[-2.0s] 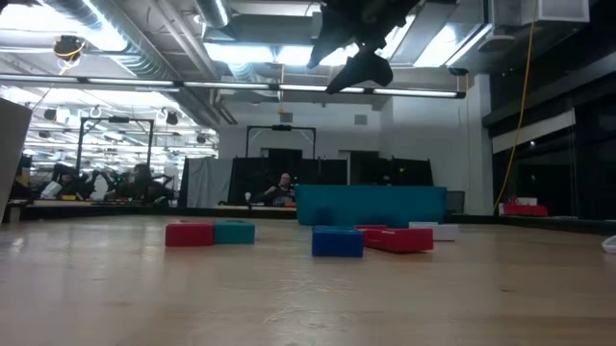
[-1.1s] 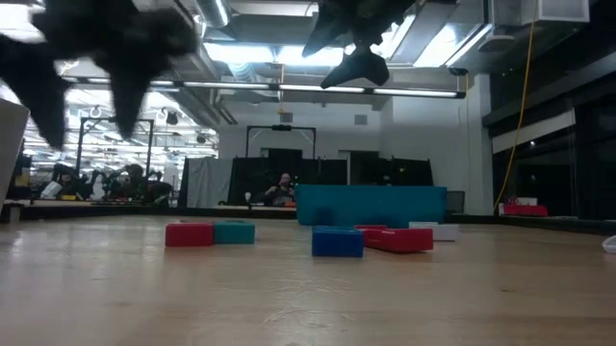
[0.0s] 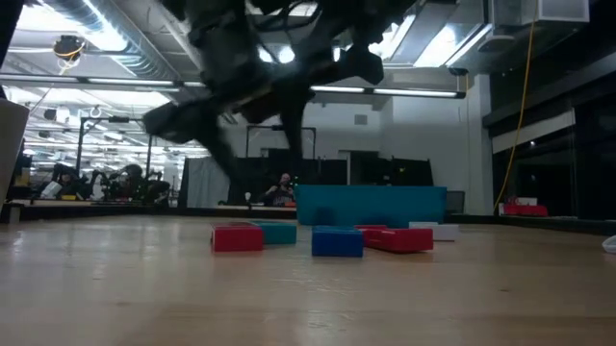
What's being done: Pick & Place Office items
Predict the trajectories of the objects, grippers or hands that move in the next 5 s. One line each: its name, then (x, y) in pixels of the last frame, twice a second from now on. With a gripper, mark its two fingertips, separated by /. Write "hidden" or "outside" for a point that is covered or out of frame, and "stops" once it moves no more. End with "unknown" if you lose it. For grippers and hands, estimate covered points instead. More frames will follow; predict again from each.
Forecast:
small teal box: (273, 233) (277, 233) (292, 235) (292, 235) (292, 235) (277, 235) stops
small red box: (238, 237) (238, 237) (238, 237) (238, 237) (238, 237) (231, 238) (230, 238) (224, 238) stops
robot's left gripper: (243, 193)/(294, 173) (246, 198)/(291, 186) (262, 233)/(312, 218) (265, 242)/(317, 227) (261, 245)/(314, 230) (242, 265)/(284, 257) (255, 258)/(283, 253) (268, 209)/(281, 205) (275, 193)/(299, 182) (266, 231)/(324, 211) (228, 263)/(277, 258)
robot's right gripper: (306, 53)/(320, 84) (306, 52)/(320, 83) (307, 51)/(320, 82) outside/(347, 18) outside outside outside outside outside outside outside

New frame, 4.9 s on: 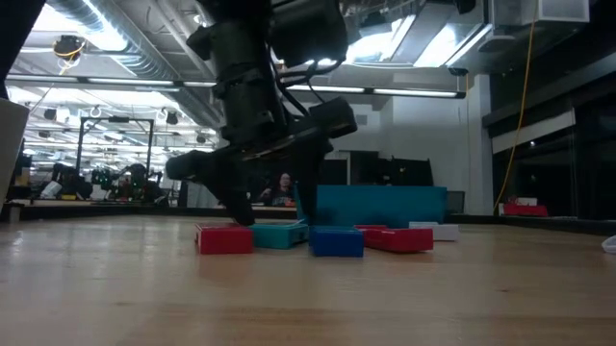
small teal box: (279, 235) (262, 235) (248, 235) (238, 221) (229, 202) hidden hidden hidden hidden hidden hidden
small red box: (224, 238) (212, 238) (200, 238) (189, 238) (183, 237) (183, 237) (183, 237) (183, 237) (183, 237) (188, 237) (199, 236)
robot's left gripper: (233, 261)/(288, 253) (224, 264)/(264, 262) (217, 268)/(248, 267) (228, 247)/(253, 245) (251, 176)/(275, 165) outside outside outside (191, 113)/(150, 86) (208, 206)/(143, 194) (199, 260)/(138, 265)
robot's right gripper: outside outside outside outside outside outside outside outside outside outside/(400, 2) outside/(396, 7)

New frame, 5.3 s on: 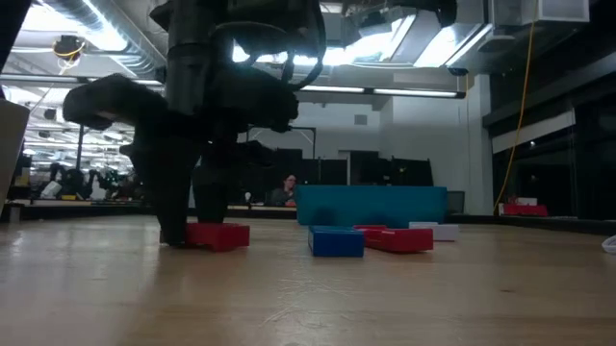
small red box: (206, 235) (217, 139) hidden hidden hidden hidden hidden hidden hidden hidden hidden
robot's left gripper: (190, 249)/(161, 250) (211, 46)/(198, 15) outside outside outside (73, 52)/outside (247, 120)/(255, 78) (306, 174)/(332, 156) (294, 200)/(349, 182) (296, 240)/(364, 218) (266, 274)/(340, 265)
robot's right gripper: outside/(391, 4) outside outside outside outside outside outside outside outside outside outside

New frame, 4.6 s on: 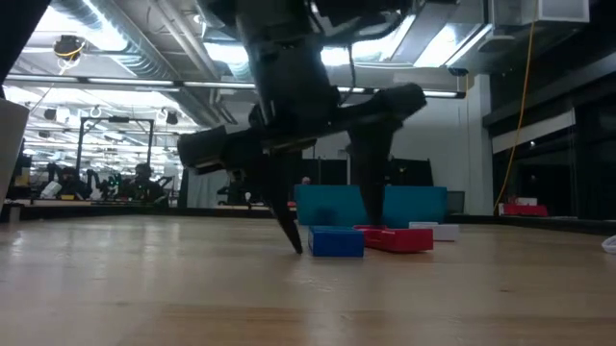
small blue box: (336, 241) (336, 241) (323, 241) (322, 216) hidden hidden hidden hidden hidden hidden hidden
robot's left gripper: (301, 248)/(371, 226) (262, 281)/(337, 274) (256, 286)/(318, 283) (293, 268)/(331, 262) (327, 32)/(358, 5) outside outside outside (322, 89)/(366, 61) (300, 138)/(339, 127) (270, 72)/(299, 49)
robot's right gripper: outside outside outside outside outside outside outside outside outside (443, 78)/(459, 97) (434, 151)/(470, 166)

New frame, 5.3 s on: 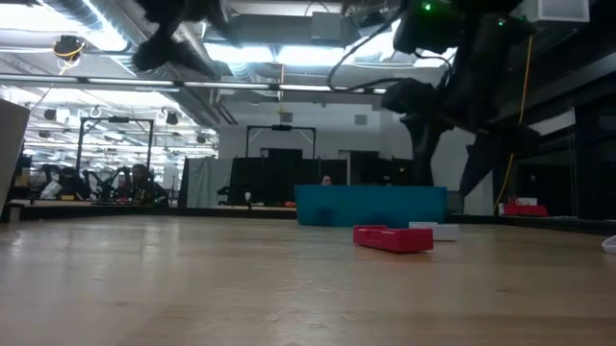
small white box: (434, 232) (434, 232) (434, 232) (435, 231) (431, 223) (384, 161) (306, 21) (280, 11) (274, 8) (268, 4) (266, 3)
robot's left gripper: (224, 75)/(245, 48) (231, 94)/(247, 67) (231, 94)/(246, 66) (230, 93)/(245, 65) (229, 94)/(244, 66) (235, 87)/(246, 60) (237, 82)/(235, 60) (263, 15)/(254, 4) (255, 39)/(237, 40) (249, 17)/(227, 10) (250, 19)/(226, 10)
robot's right gripper: (416, 181)/(459, 196) (422, 208)/(471, 217) (422, 215)/(471, 224) (413, 233)/(462, 242) (435, 238)/(458, 240) (384, 175)/(404, 185) outside/(308, 20) outside/(298, 4) outside outside outside

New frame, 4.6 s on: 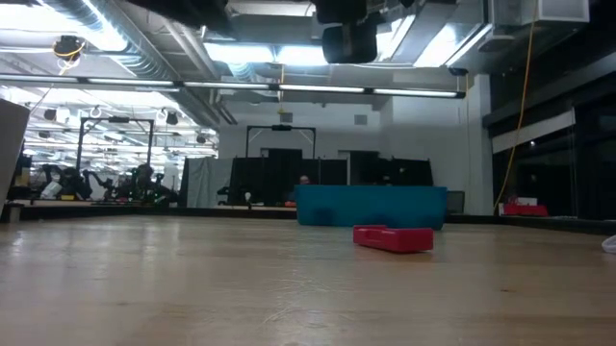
small white box: (267, 4) (266, 3) (266, 2) (242, 10) (195, 26) hidden hidden hidden hidden hidden hidden
robot's left gripper: (234, 31)/(208, 25) (258, 20)/(235, 12) (274, 7)/(260, 2) (271, 15)/(265, 12) (159, 48)/(148, 41) outside outside (105, 94)/(70, 45) (218, 127)/(216, 114) (196, 119)/(193, 112) (181, 103)/(180, 93)
robot's right gripper: outside outside outside outside (291, 9)/(306, 69) (293, 17)/(303, 71) (296, 11)/(303, 66) (305, 24)/(317, 75) (382, 131)/(416, 149) (395, 184)/(436, 196) (382, 241)/(422, 244)

